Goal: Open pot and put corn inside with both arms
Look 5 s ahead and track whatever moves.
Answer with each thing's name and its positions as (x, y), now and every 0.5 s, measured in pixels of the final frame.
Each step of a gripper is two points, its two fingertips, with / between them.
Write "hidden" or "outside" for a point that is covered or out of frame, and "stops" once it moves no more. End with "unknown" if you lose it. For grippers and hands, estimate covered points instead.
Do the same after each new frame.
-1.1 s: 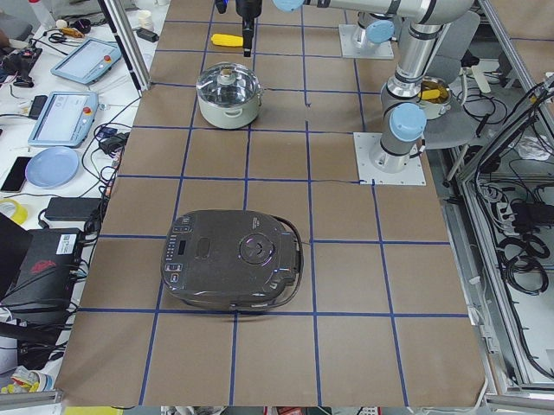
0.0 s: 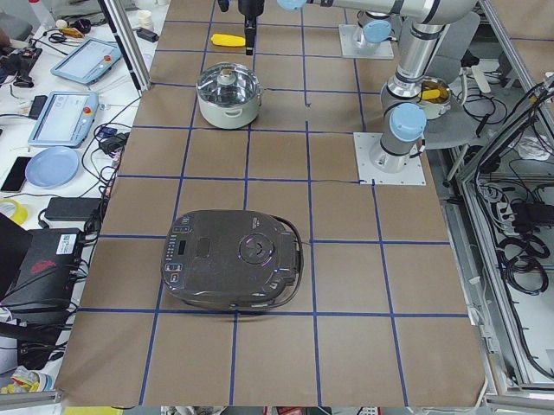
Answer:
glass pot lid: (228, 83) (228, 83) (228, 83) (228, 83) (228, 83) (228, 83) (228, 83) (228, 83) (224, 85) (213, 90) (213, 108)
left gripper: outside outside outside outside (222, 29)/(222, 21) (225, 43)/(225, 35) (225, 44)/(225, 38) (225, 44)/(225, 38) (225, 42)/(225, 38) stops
right gripper: (249, 55)/(249, 47) (249, 57)/(249, 48) (248, 58)/(248, 49) (246, 61)/(246, 52) (233, 75)/(234, 67) (224, 84)/(225, 75) (222, 84)/(223, 76) (222, 82)/(223, 77) (220, 83)/(221, 78) (211, 88)/(212, 83) (210, 106)/(211, 100)

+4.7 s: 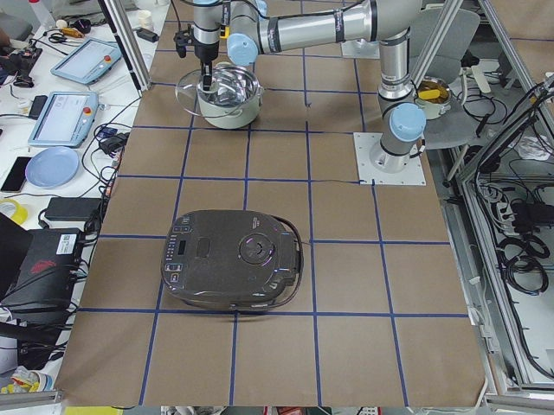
glass pot lid: (209, 93) (216, 119) (224, 145) (231, 169) (237, 174) (240, 177) stops
yellow corn cob: (227, 33) (224, 42) (221, 51) (219, 61) (222, 80) (224, 93) (226, 97) stops
left gripper: (222, 35)/(222, 31) (219, 45)/(219, 41) (216, 55)/(216, 50) (213, 66)/(214, 60) (216, 83)/(217, 78) (217, 81)/(218, 75) (215, 56)/(215, 48) outside outside outside outside
right gripper: (207, 91)/(208, 86) (213, 117)/(214, 112) (219, 143)/(220, 138) (225, 167)/(227, 161) (230, 173)/(232, 167) (232, 175)/(235, 168) (231, 173)/(235, 162) (234, 149)/(236, 138) (244, 123)/(244, 112) (253, 103)/(253, 93) (254, 85)/(254, 75)

